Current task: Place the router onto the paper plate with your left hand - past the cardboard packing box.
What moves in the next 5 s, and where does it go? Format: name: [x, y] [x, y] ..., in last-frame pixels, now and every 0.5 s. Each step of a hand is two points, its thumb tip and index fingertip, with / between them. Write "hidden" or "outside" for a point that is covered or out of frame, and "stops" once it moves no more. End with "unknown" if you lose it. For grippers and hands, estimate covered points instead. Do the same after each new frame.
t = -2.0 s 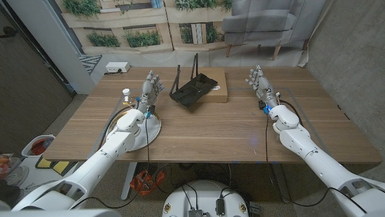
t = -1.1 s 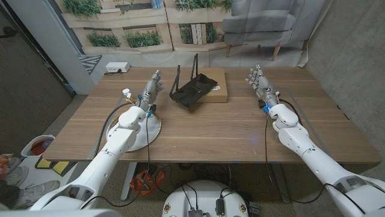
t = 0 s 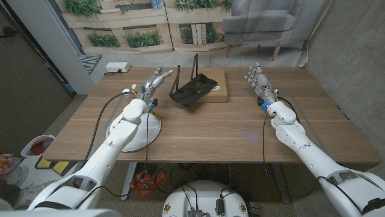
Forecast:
left hand: [173, 71]/[161, 68] [177, 71]/[163, 64] [180, 72]/[166, 64] [182, 73]/[168, 67] [182, 75]/[170, 71] [183, 77]/[171, 76] [183, 80]/[173, 81] [184, 84]/[174, 85] [185, 86]/[176, 88] stops

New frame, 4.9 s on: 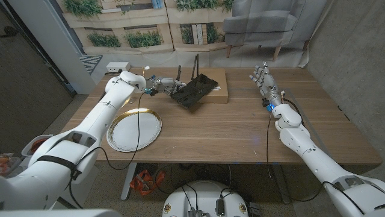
black router with antennas: [194, 90] [194, 90] [193, 90] [192, 90] [191, 89] [191, 89] [190, 89] [187, 90] [184, 91] [181, 91] [177, 92]
left hand: [186, 85]/[177, 89] [185, 87]/[177, 89] [184, 88]/[176, 90] [183, 88]/[175, 89] [183, 85]/[174, 87] [182, 84]/[173, 86] [180, 83]/[172, 86] [177, 83]/[169, 86] [174, 83]/[167, 85] [171, 83]/[164, 83] [168, 83]/[161, 83]
right hand: [265, 61]/[256, 66] [265, 61]/[257, 66] [265, 61]/[257, 66] [265, 61]/[257, 66] [265, 62]/[256, 66] [263, 62]/[255, 66] [263, 61]/[254, 66] [261, 61]/[253, 66] [260, 63]/[251, 68] [257, 64]/[249, 69] [256, 64]/[248, 69]

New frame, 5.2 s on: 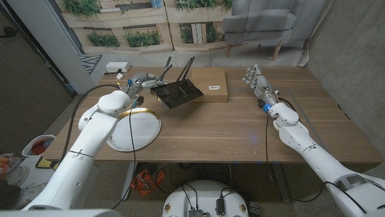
black router with antennas: [176, 92] [172, 93] [167, 93] [162, 94] [157, 97] [151, 100] [145, 101] [138, 103] [133, 106] [130, 110] [128, 112]
left hand: [167, 83]/[160, 83] [163, 83]/[156, 82] [159, 82]/[152, 81] [154, 83]/[147, 81] [149, 85]/[142, 83] [144, 87]/[136, 85] [137, 88]/[129, 86] [130, 90]/[122, 88] [125, 94]/[116, 91] [121, 98]/[113, 96] [119, 101]/[111, 99]
right hand: [256, 64]/[248, 69] [255, 63]/[247, 68] [254, 61]/[246, 66] [253, 60]/[245, 65] [253, 59]/[245, 64] [253, 58]/[245, 64] [252, 58]/[244, 64] [250, 58]/[242, 64] [248, 58]/[240, 64] [246, 58]/[239, 64] [245, 58]/[238, 64]

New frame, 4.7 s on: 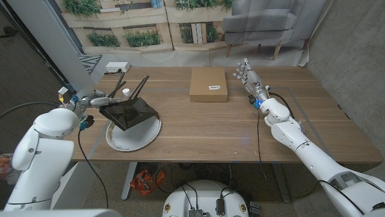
black router with antennas: [128, 112] [128, 113] [128, 114] [130, 115] [132, 117] [133, 120] [132, 123] [131, 125] [132, 124] [134, 124] [136, 123]
white paper plate with gold rim: [134, 130] [136, 128] [136, 124] [139, 119] [144, 115] stops
left hand: [120, 101]/[111, 98] [118, 102]/[110, 99] [118, 103]/[111, 101] [119, 106]/[111, 104] [120, 110]/[112, 109] [121, 115]/[111, 115] [119, 120]/[108, 120] [116, 122]/[106, 123] [116, 122]/[107, 123] [119, 120]/[109, 123] [121, 118]/[111, 123]

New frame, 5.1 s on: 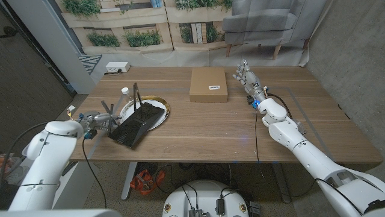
left hand: [122, 118]/[111, 123] [122, 116]/[111, 122] [121, 114]/[110, 121] [120, 113]/[109, 121] [122, 110]/[108, 119] [122, 108]/[107, 118] [122, 106]/[106, 115] [121, 103]/[104, 106] [121, 99]/[102, 97] [123, 94]/[105, 92] [123, 92]/[105, 89]

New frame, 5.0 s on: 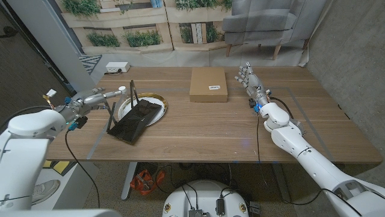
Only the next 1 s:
left hand: [123, 92]/[105, 89] [120, 88]/[103, 85] [117, 85]/[101, 80]

